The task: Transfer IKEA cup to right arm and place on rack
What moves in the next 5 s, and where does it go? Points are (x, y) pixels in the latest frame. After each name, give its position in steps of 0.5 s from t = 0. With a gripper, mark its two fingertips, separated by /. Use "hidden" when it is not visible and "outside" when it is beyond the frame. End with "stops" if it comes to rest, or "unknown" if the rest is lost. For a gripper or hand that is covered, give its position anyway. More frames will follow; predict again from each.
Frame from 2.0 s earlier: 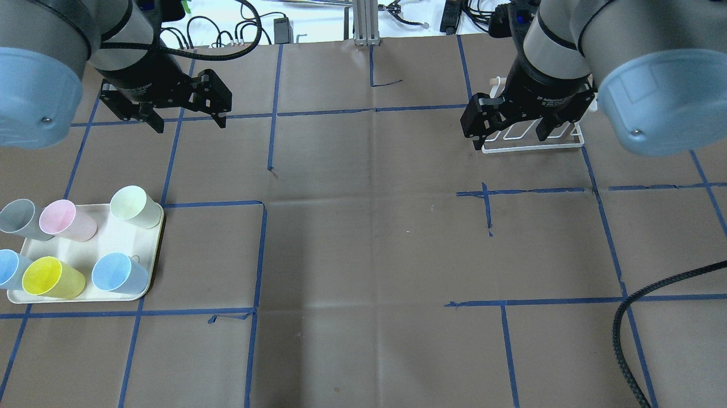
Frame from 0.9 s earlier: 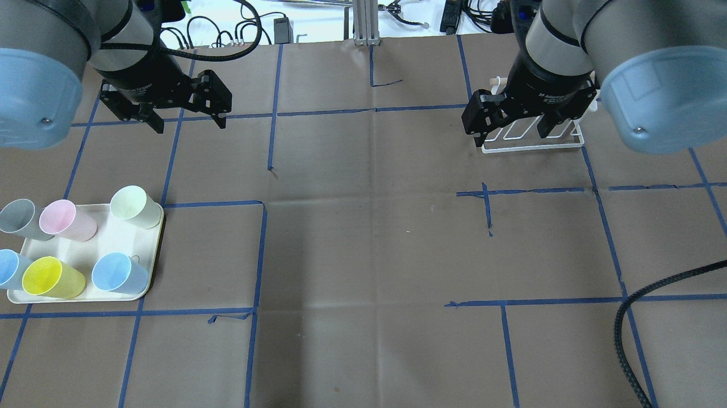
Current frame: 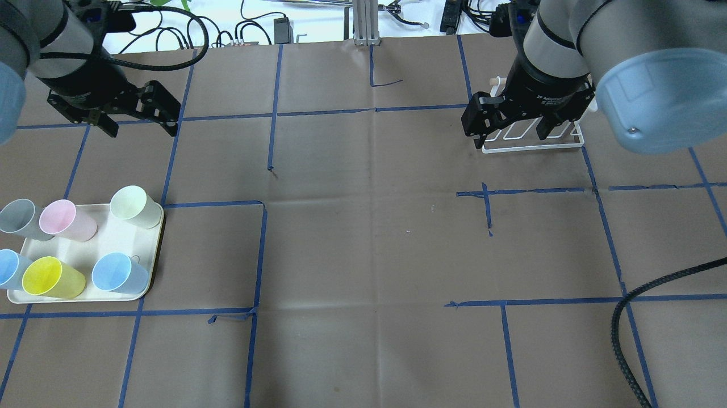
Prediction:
pale whitish cup: (136, 207) (136, 207) (136, 207) (136, 207) (136, 207) (136, 208) (136, 209) (132, 206) (107, 182) (82, 158) (130, 121)
robot's left gripper: (116, 133)/(171, 132) (58, 171)/(108, 172) (66, 187)/(113, 184) (103, 190)/(145, 186) (125, 202)/(164, 198) (128, 214)/(167, 209) (127, 214)/(162, 210) (136, 207)/(147, 206) (123, 187)/(124, 187) (92, 146)/(93, 146) (136, 107)/(137, 107)
robot's right gripper: (479, 144)/(536, 136) (478, 145)/(535, 138) (477, 146)/(534, 139) (476, 147)/(532, 141) (476, 147)/(532, 141) (476, 147)/(532, 141) (476, 147)/(532, 141) (476, 147)/(532, 141) (476, 146)/(532, 140) (457, 116)/(510, 113) (417, 89)/(461, 113)

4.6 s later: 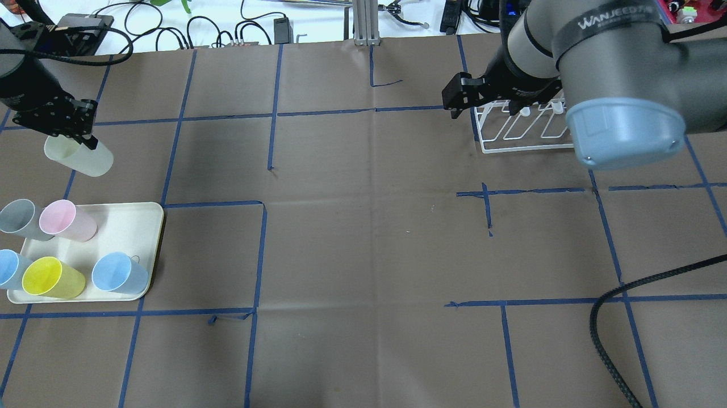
pale whitish cup: (80, 155) (136, 116) (192, 87) (246, 82) (300, 77) (323, 86) (340, 93) stops
robot's left gripper: (93, 141)/(95, 141) (143, 102)/(144, 102) (203, 79)/(204, 80) (260, 75)/(260, 75) (312, 94)/(313, 94) (336, 103)/(337, 103) (349, 109)/(349, 109) stops
robot's right gripper: (453, 112)/(505, 111) (413, 87)/(456, 114) (394, 83)/(418, 129) (401, 85)/(408, 138) (395, 88)/(401, 141) (375, 102)/(382, 156) (390, 97)/(398, 148) (391, 100)/(400, 148) (390, 91)/(398, 138) (390, 86)/(397, 131) (384, 82)/(393, 127)

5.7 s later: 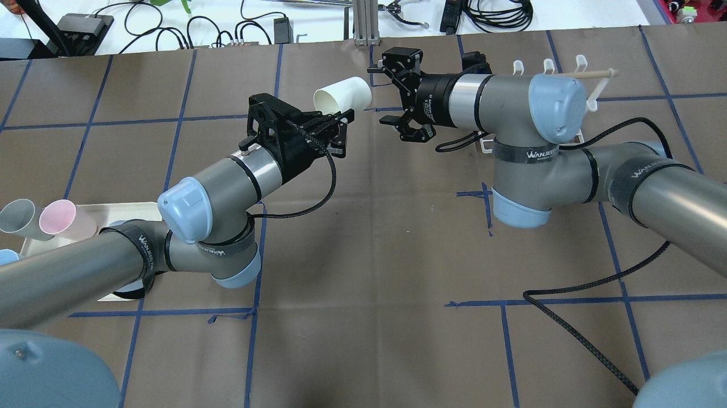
robot's left gripper: (351, 112)/(352, 112) (351, 112)/(352, 112) (352, 112)/(352, 113) (351, 112)/(352, 113) (351, 112)/(352, 112) (351, 112)/(352, 112) (351, 112)/(352, 112) (351, 112)/(352, 112) (351, 111)/(352, 111) (347, 107)/(352, 109) (329, 99)/(352, 109)
robot's right gripper: (373, 71)/(383, 118) (369, 74)/(378, 120) (362, 83)/(370, 128) (356, 82)/(365, 126) (346, 82)/(355, 125) (345, 79)/(354, 123) (344, 74)/(353, 118) (344, 76)/(353, 119) (343, 80)/(350, 117) stops

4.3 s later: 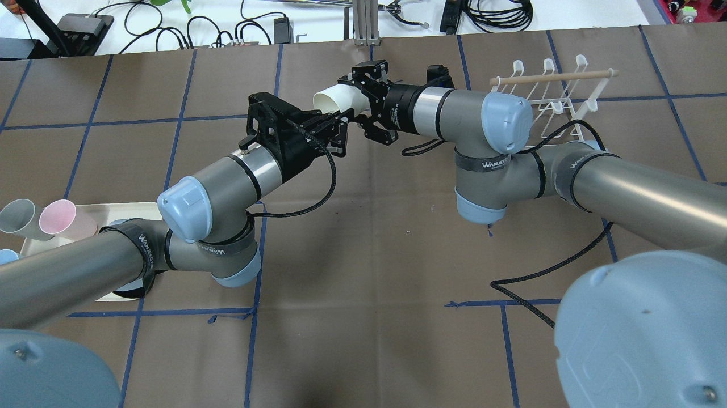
pale whitish cup: (342, 99) (342, 99) (345, 96) (383, 65) (425, 39) (465, 22) (500, 13) (519, 21) (518, 32) (516, 42) (516, 50)
robot's left gripper: (350, 109)/(352, 110) (338, 103)/(352, 109) (316, 94)/(343, 104) (264, 91)/(293, 99) (224, 80)/(253, 84) (203, 88)/(243, 82) (193, 108)/(242, 101) (154, 139)/(212, 135) (148, 148)/(207, 142) (92, 190)/(149, 183) (69, 232)/(122, 224)
robot's right gripper: (342, 82)/(349, 115) (342, 81)/(348, 114) (345, 76)/(352, 109) (379, 41)/(391, 70) (417, 21)/(438, 40) outside/(477, 4) outside (508, 7)/(538, 5) (503, 28)/(532, 26) (502, 34)/(531, 31) (502, 38)/(531, 35)

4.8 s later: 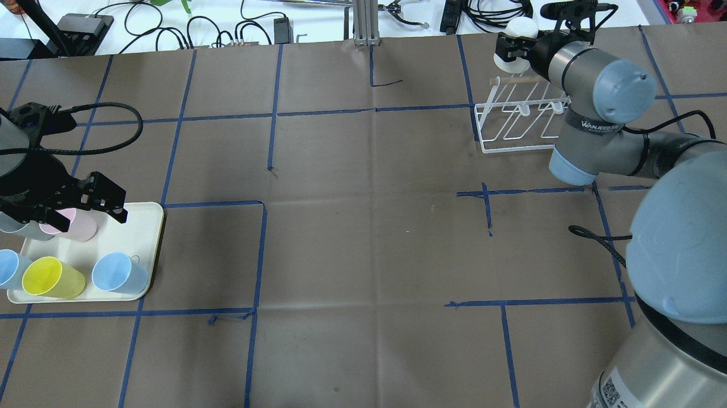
pale whitish cup: (516, 46) (515, 58) (515, 70) (515, 81) (515, 83) (515, 83) hidden hidden hidden hidden hidden
light blue cup: (120, 274) (120, 274) (120, 274) (120, 274) (120, 274) (116, 270) (90, 245) (63, 220) (39, 194) (89, 143) (141, 103)
robot's left gripper: (70, 225)/(124, 217) (73, 235)/(125, 229) (102, 247)/(148, 245) (112, 266)/(154, 264) (113, 274)/(155, 272) (116, 273)/(149, 271) (131, 270)/(132, 270) (94, 241)/(95, 241) (50, 188)/(52, 188) (104, 132)/(105, 131) (188, 71)/(189, 71)
robot's right gripper: (502, 37)/(531, 34) (505, 42)/(534, 39) (503, 44)/(532, 41) (500, 43)/(539, 40) (497, 28)/(538, 23) (473, 24)/(509, 26) (439, 32)/(467, 54) (429, 39)/(446, 76) (432, 33)/(444, 74) (433, 29)/(443, 73) (427, 29)/(435, 74)

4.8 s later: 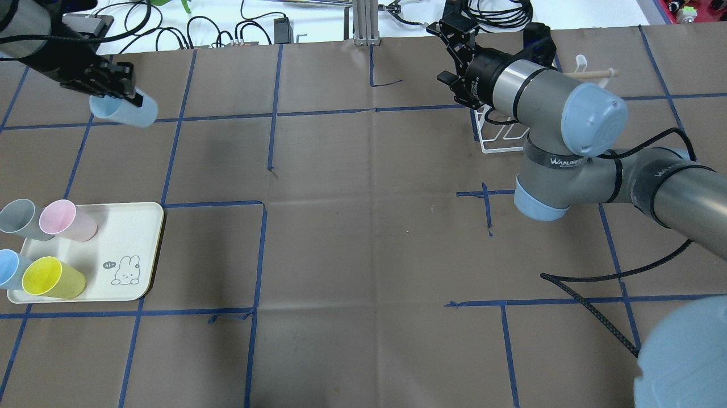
light blue cup: (124, 108) (178, 94) (232, 80) (286, 66) (324, 73) (326, 74) (327, 75) (331, 78) stops
robot's left gripper: (165, 84)/(167, 84) (223, 62)/(224, 62) (272, 71)/(274, 72) (317, 80)/(318, 81) (337, 84)/(338, 85) (339, 86)/(341, 86) (341, 87)/(342, 87) (344, 89)/(346, 90) stops
robot's right gripper: (429, 29)/(438, 74) (426, 30)/(435, 75) (424, 34)/(433, 79) (412, 54)/(421, 96) (387, 71)/(395, 114) (369, 81)/(376, 124) (374, 64)/(379, 109) (370, 57)/(375, 102) (355, 64)/(362, 109) (348, 62)/(356, 106) (344, 59)/(353, 103)

